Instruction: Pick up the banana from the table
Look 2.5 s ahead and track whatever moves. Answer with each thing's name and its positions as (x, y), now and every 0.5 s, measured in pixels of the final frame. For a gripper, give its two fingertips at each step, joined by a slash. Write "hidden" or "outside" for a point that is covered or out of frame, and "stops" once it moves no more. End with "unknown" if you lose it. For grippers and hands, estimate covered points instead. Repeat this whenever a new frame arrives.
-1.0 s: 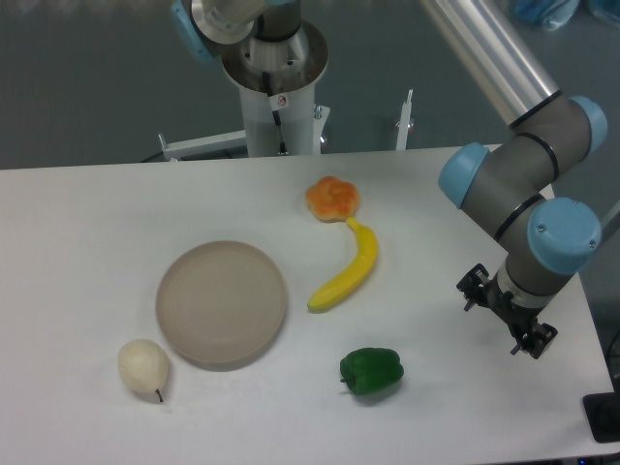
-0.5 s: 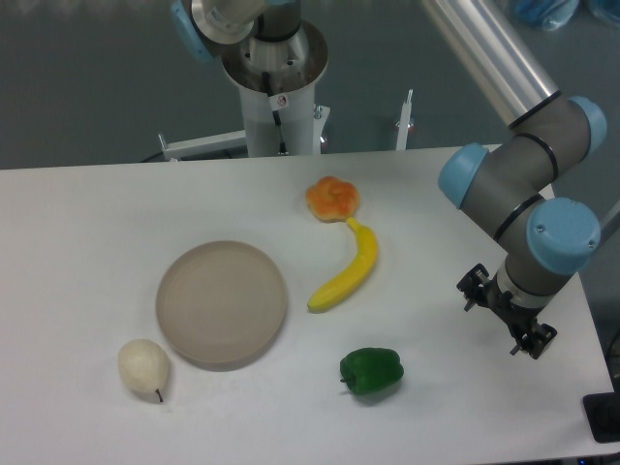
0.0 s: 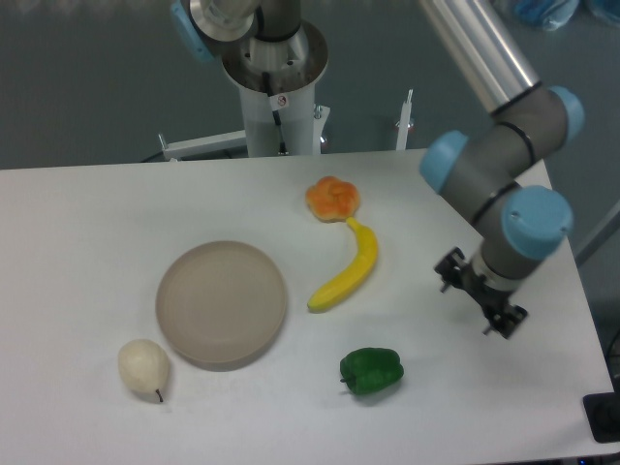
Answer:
yellow banana: (351, 269) (351, 269) (351, 269) (342, 271) (379, 267) (417, 266)
gripper: (491, 331)/(451, 293) (403, 291)/(368, 256) (360, 299)/(321, 269) (340, 291)/(335, 288) (376, 283)/(376, 283) (450, 301)/(450, 301)

